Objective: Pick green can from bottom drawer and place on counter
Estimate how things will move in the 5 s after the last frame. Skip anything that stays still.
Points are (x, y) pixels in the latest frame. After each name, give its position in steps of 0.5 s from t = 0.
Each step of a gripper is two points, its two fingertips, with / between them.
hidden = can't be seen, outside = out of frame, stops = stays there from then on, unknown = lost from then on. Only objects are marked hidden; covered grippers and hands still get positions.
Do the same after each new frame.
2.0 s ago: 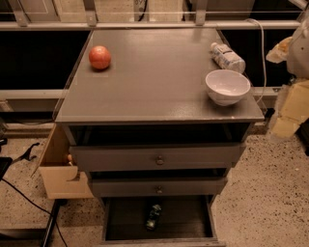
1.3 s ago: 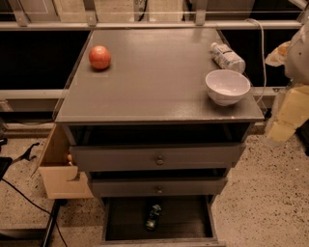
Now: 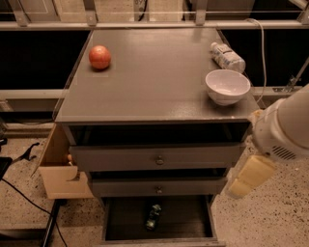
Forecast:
robot gripper: (230, 195)/(248, 119) (212, 207)/(233, 136) (199, 216)/(223, 151) (198, 218)/(222, 154) (194, 223)/(220, 164) (190, 230)/(214, 176) (186, 239)/(207, 187) (186, 241)/(205, 189) (184, 245)/(199, 195) (181, 245)/(192, 203) (177, 245)/(185, 210)

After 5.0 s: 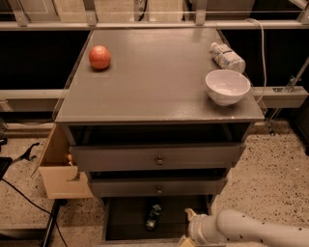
robot gripper: (177, 245)/(185, 210) (178, 245)/(186, 211) (178, 245)/(185, 213) (173, 245)/(181, 211) (170, 245)/(178, 211) (169, 245)/(177, 210) (164, 245)/(174, 207) (160, 245)/(172, 205) (157, 244)/(170, 202) (153, 238)/(167, 199) (146, 234)/(159, 197)

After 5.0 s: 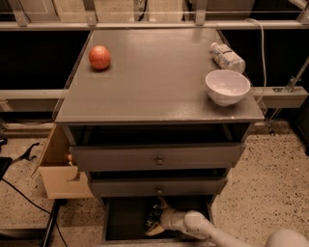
robot gripper: (146, 234)/(159, 197) (146, 234)/(159, 197) (147, 234)/(159, 197) (146, 234)/(159, 197) (145, 234)/(157, 198) (144, 231)/(155, 200) (144, 230)/(155, 201) (144, 229)/(156, 200) (144, 229)/(156, 199) (144, 228)/(157, 198) (146, 226)/(160, 197)

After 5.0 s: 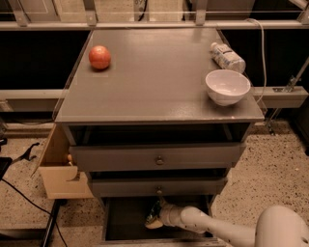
green can: (154, 213) (157, 212) (160, 213) (164, 215) (167, 218) (168, 216) (172, 209) (173, 209) (175, 206) (182, 198) (184, 199)
robot gripper: (146, 226)/(160, 197) (148, 225)/(165, 197) (151, 226)/(168, 198) (154, 229)/(172, 199) (155, 232)/(174, 201) (157, 232)/(175, 199) (161, 226)/(178, 191) (161, 226)/(179, 190) (163, 225)/(181, 187) (172, 220)/(184, 177) (175, 222)/(184, 177)

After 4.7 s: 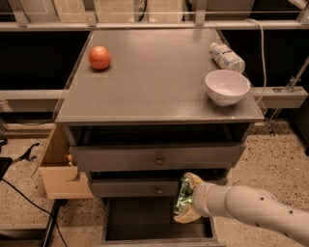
green can: (184, 196) (184, 201) (187, 197) (191, 188) (195, 180) (198, 168) (201, 157) (203, 144) (203, 126) (194, 99) (182, 86)
robot gripper: (175, 219)/(185, 174) (175, 224)/(184, 178) (176, 219)/(187, 174) (179, 210)/(193, 166) (181, 201)/(198, 158) (183, 190)/(202, 146) (185, 179)/(205, 134) (186, 167)/(208, 121) (185, 149)/(208, 103) (177, 122)/(201, 77) (166, 108)/(189, 65)

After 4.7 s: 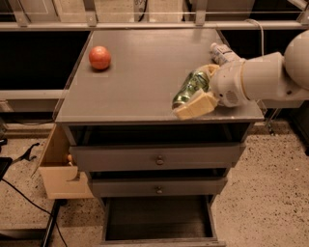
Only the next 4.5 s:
green can: (191, 90) (178, 84) (164, 78) (152, 75) (148, 77) (145, 80) (143, 81) (143, 81) stops
robot gripper: (174, 113)/(198, 69) (162, 106)/(185, 64) (149, 98)/(171, 58) (139, 93)/(159, 56) (134, 94)/(155, 59) (131, 96)/(151, 63) (130, 96)/(150, 65) (130, 96)/(150, 65) (130, 96)/(150, 65) (130, 101)/(152, 65)

